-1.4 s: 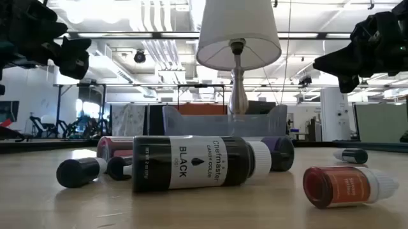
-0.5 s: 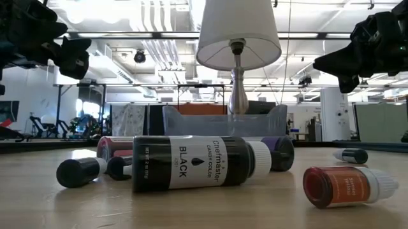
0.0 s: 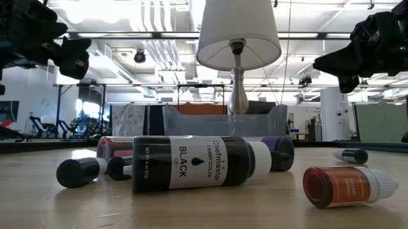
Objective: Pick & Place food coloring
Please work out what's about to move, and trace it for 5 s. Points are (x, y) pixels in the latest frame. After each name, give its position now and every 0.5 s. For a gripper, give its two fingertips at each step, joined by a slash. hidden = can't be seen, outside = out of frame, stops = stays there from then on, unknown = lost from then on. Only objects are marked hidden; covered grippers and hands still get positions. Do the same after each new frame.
small dark green dropper bottle: (351, 156) (351, 156) (351, 156) (351, 156) (351, 156) (351, 156) (364, 140) (374, 127) hidden hidden hidden
robot's right gripper: (314, 64)/(313, 68) (318, 64)/(317, 70) (326, 95)/(329, 101) (314, 101)/(319, 106) (331, 136)/(352, 144) (334, 162)/(353, 165) (357, 164)/(361, 164) (393, 122)/outside outside outside outside

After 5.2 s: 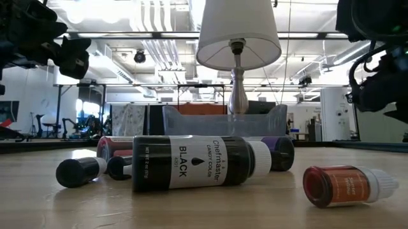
small orange-labelled dropper bottle: (349, 186) (349, 186) (349, 186) (349, 186) (349, 186) (349, 186) (349, 186) (349, 186) (314, 179) (231, 25) hidden
robot's left gripper: (88, 51)/(70, 39) (88, 51)/(70, 40) (88, 51)/(70, 40) (88, 51)/(70, 40) (90, 52)/(73, 41) (98, 48)/(92, 28) (99, 50)/(94, 30) (98, 53)/(94, 32) (94, 59)/(91, 38) (81, 79)/(80, 57) (101, 64)/(102, 42)
robot's right gripper: outside outside (393, 153)/(398, 154) (255, 54)/(259, 60) (241, 48)/(255, 62) (304, 77)/(315, 93) outside/(380, 134) outside/(335, 186) (362, 197)/(348, 192) (239, 33)/(241, 36) (236, 68)/(247, 77)

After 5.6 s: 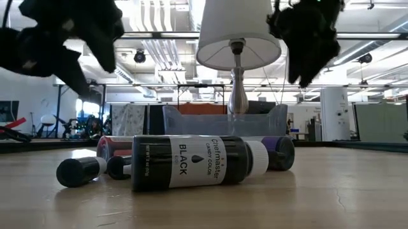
small black dropper bottle: (82, 172) (82, 172) (82, 172) (65, 172) (34, 173) (30, 165) (27, 159) (13, 160) (16, 160) (13, 159) (11, 159)
robot's left gripper: (88, 96)/(110, 79) (66, 157)/(102, 142) (79, 162)/(111, 152) (67, 178)/(90, 173) (68, 178)/(77, 176) (57, 145)/(57, 145) (59, 125)/(66, 125) (4, 128)/(34, 128) (1, 169)/(35, 165) (3, 167)/(34, 164) (11, 137)/(38, 134)
robot's right gripper: (293, 85)/(304, 88) (303, 98)/(314, 102) (300, 102)/(312, 106) (303, 107)/(314, 110) (302, 107)/(314, 110) (300, 105)/(313, 108) stops

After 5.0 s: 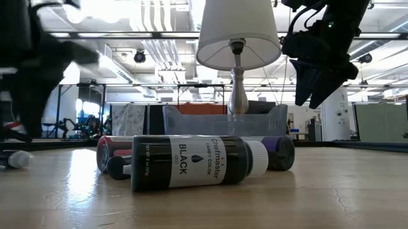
small black dropper bottle: (11, 159) (13, 159) (14, 158) (5, 158) (1, 158) (5, 158) (11, 158) (16, 159) (25, 158) stops
robot's left gripper: (11, 137)/(38, 134) (53, 128)/(32, 132) (32, 153)/(1, 158) (25, 163)/outside outside/(7, 124) outside outside outside outside (22, 154)/(35, 152) (29, 164)/(44, 163)
robot's right gripper: (299, 106)/(312, 108) (299, 107)/(311, 109) (299, 107)/(311, 109) (299, 106)/(311, 109) (298, 106)/(311, 109) (299, 107)/(311, 109) (299, 107)/(312, 110) (302, 112)/(315, 113) (312, 120)/(325, 121) stops

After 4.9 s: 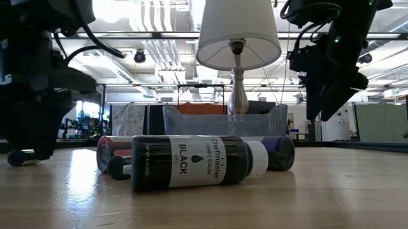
small black dropper bottle: (27, 157) (23, 157) (65, 134) (160, 49) hidden hidden hidden hidden hidden hidden hidden
large red food coloring bottle: (134, 153) (134, 153) (134, 153) (134, 153) (134, 153) (134, 153) (134, 153) (133, 151) (123, 149) stops
large purple food coloring bottle: (261, 153) (261, 153) (261, 153) (261, 153) (261, 153) (261, 153) (261, 153) (262, 153) (263, 153) (265, 153) (293, 150)
robot's left gripper: (29, 164)/(43, 163) (35, 164)/(44, 164) (68, 144)/(72, 144) (207, 61)/(209, 59) (206, 74)/(219, 60) (130, 98)/(140, 88) (175, 105)/(184, 82) (166, 143)/(180, 136) (139, 129)/(151, 126) (52, 116)/(50, 111) (12, 106)/(6, 94)
robot's right gripper: (310, 120)/(323, 121) (309, 120)/(323, 120) (297, 95)/(311, 100) (297, 50)/(308, 60) (301, 66)/(311, 73) (315, 98)/(317, 105) (317, 76)/(315, 95) (284, 77)/(288, 102) (246, 89)/(261, 120) (210, 130)/(237, 147) (204, 119)/(237, 135)

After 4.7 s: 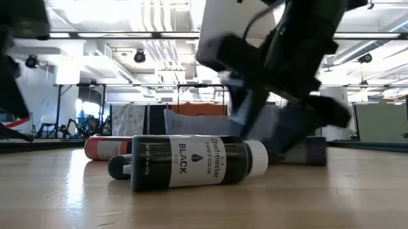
small dark dropper bottle: hidden hidden hidden hidden (260, 162) (265, 162) (247, 96) hidden hidden hidden hidden
robot's left gripper: (23, 113)/(18, 104) (13, 105)/(6, 93) (10, 105)/outside (11, 113)/(2, 104) (13, 112)/(5, 103) (16, 111)/(8, 102) (15, 111)/(8, 102) (15, 111)/(7, 102) (3, 114)/outside (89, 118)/(99, 99) (130, 153)/(154, 143)
robot's right gripper: (237, 154)/(269, 164) (194, 134)/(225, 146) (216, 155)/(243, 161) (225, 138)/(250, 142) (232, 158)/(259, 162) (254, 168)/(273, 169) (232, 103)/(240, 106) (220, 76)/(231, 80) (240, 63)/(266, 76) (405, 72)/outside outside

